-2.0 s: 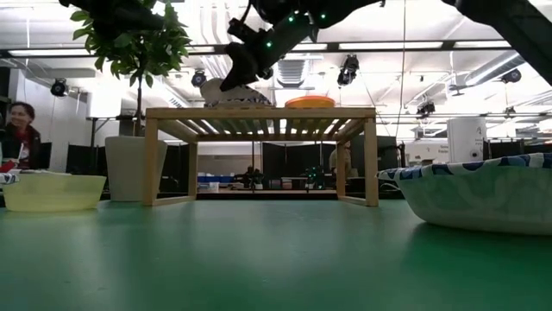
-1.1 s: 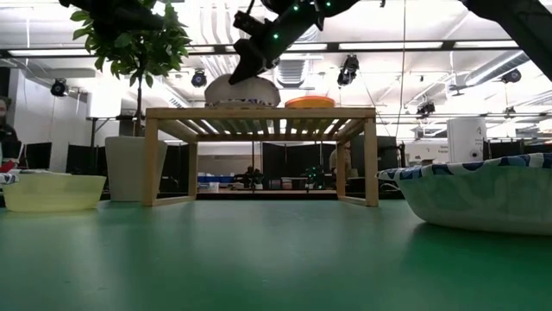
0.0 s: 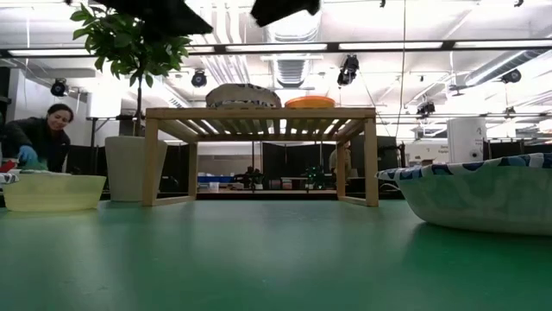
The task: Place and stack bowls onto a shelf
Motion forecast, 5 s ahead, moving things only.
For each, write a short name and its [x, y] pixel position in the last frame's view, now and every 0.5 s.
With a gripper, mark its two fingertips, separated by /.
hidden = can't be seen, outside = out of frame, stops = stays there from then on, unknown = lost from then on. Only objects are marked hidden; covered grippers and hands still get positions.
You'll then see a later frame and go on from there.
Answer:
pink plastic bowl: hidden hidden hidden hidden hidden hidden hidden hidden [395, 81] [322, 66] [311, 87]
robot's left gripper: [210, 29]/[210, 29] [230, 77]/[230, 77] [231, 72]/[231, 72] [219, 17]/[219, 17] [211, 8]/[211, 8] [205, 19]/[205, 19] [203, 27]/[203, 27] [205, 23]/[205, 23] [210, 14]/[210, 14] [212, 10]/[212, 10] [212, 10]/[212, 10]
robot's right gripper: [263, 20]/[267, 27] [303, 17]/[308, 27] [323, 36]/[327, 46] [353, 72]/[360, 82] [411, 105]/[424, 113] [462, 125]/[479, 127] [475, 181]/[489, 176] [483, 157]/[483, 157] [350, 15]/[350, 15] [315, 60]/[315, 60] [305, 79]/[306, 79]

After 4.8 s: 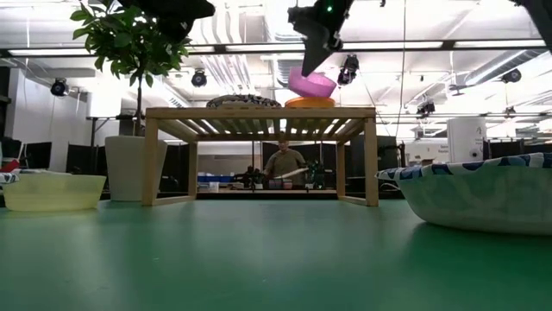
pink plastic bowl: [311, 84] [309, 91] [309, 96] [310, 100] stops
blue patterned paper bowl: [4, 182] [4, 182] [4, 182] [4, 182] [4, 182] [4, 182] [4, 182] [5, 159] [89, 54] [146, 44] [190, 62]
robot's left gripper: [212, 10]/[212, 10] [212, 10]/[212, 10] [212, 10]/[212, 10] [210, 13]/[210, 13] [111, 90]/[111, 90] outside outside outside outside outside [225, 63]/[225, 63]
robot's right gripper: [307, 73]/[307, 73] [304, 80]/[307, 79] [297, 66]/[297, 66] [297, 73]/[297, 73] [309, 30]/[309, 30] [327, 28]/[327, 28] [335, 35]/[335, 35] [343, 20]/[343, 20] [379, 55]/[379, 55] [381, 14]/[381, 15] [385, 20]/[385, 20]

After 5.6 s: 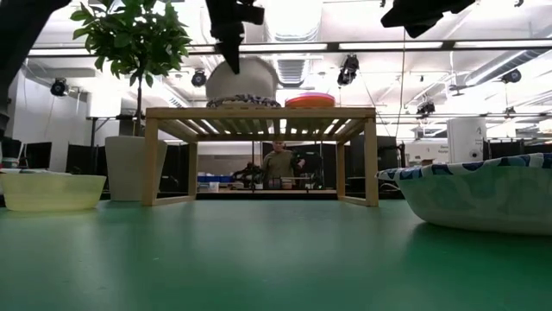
blue patterned paper bowl: [242, 83] [246, 96] [243, 100] stops
yellow plastic bowl: [53, 192] [53, 192] [53, 192] [53, 192] [53, 192] [53, 192] [60, 187] [130, 123] [238, 40] [285, 52] [305, 72]
robot's left gripper: [235, 70]/[236, 71] [238, 49]/[240, 48] [233, 50]/[234, 49] [169, 54]/[169, 51] [57, 134]/[59, 133] [68, 184]/[71, 186] [75, 192]/[76, 192] [95, 126]/[95, 126] outside [289, 40]/[289, 40] [302, 70]/[302, 70]

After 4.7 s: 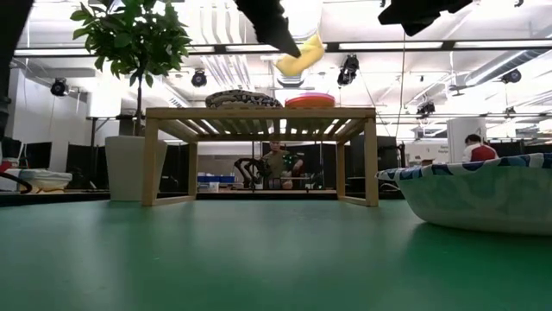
yellow plastic bowl: [301, 56] [306, 77] [308, 84] [309, 94] stops
blue patterned paper bowl: [490, 194] [490, 194] [490, 194] [490, 194] [490, 194] [490, 194] [490, 194] [490, 194] [490, 194] [490, 194] [475, 192]
robot's left gripper: [297, 52]/[297, 52] [305, 74]/[305, 74] [305, 78]/[305, 78] [304, 78]/[305, 79] [289, 73]/[289, 74] [260, 49]/[260, 46] outside outside outside outside outside
robot's right gripper: [383, 17]/[383, 18] [384, 20]/[384, 20] [384, 20]/[384, 20] [384, 20]/[384, 20] [384, 20]/[384, 20] [384, 25]/[384, 25] [354, 18]/[354, 18] [383, 44]/[383, 44] [413, 62]/[410, 71] [426, 159]/[413, 160] [422, 179]/[417, 179]

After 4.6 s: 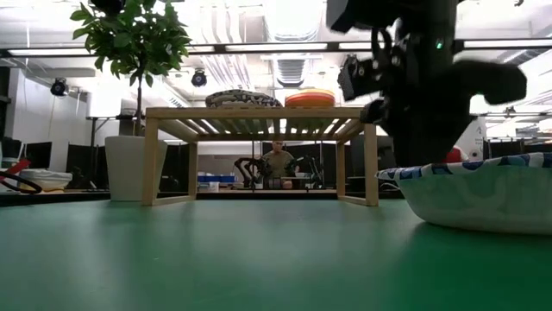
blue patterned paper bowl: [490, 194] [470, 191] [321, 42] [268, 16] [254, 38] [247, 71] [242, 98] stops
robot's left gripper: outside outside outside outside [143, 3]/outside [142, 2]/outside [142, 5]/outside stops
robot's right gripper: [425, 174]/[413, 173] [419, 171]/[418, 171] [308, 30]/[308, 30] [270, 5]/[270, 5] [292, 43]/[292, 43] [276, 76]/[277, 76] [274, 69]/[281, 73] [274, 88]/[274, 88] [275, 76]/[275, 76] [268, 96]/[268, 96] [268, 93]/[268, 93]

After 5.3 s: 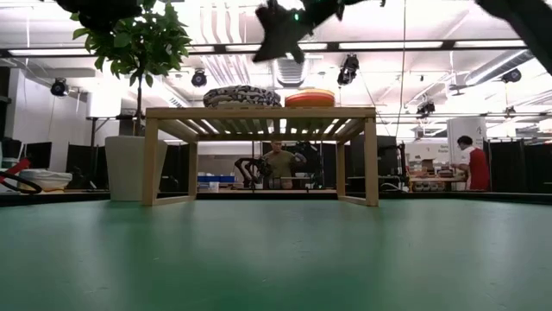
robot's left gripper: [141, 11]/[137, 4] [132, 37]/[128, 30] [118, 25]/[114, 18] [130, 40]/[128, 36] [135, 62]/[133, 59] [134, 101]/[136, 100] stops
robot's right gripper: [259, 63]/[259, 63] [273, 38]/[273, 38] [358, 46]/[358, 46] [412, 28]/[412, 28] [443, 35]/[443, 35] [432, 100]/[432, 100] [430, 105]/[430, 105] stops

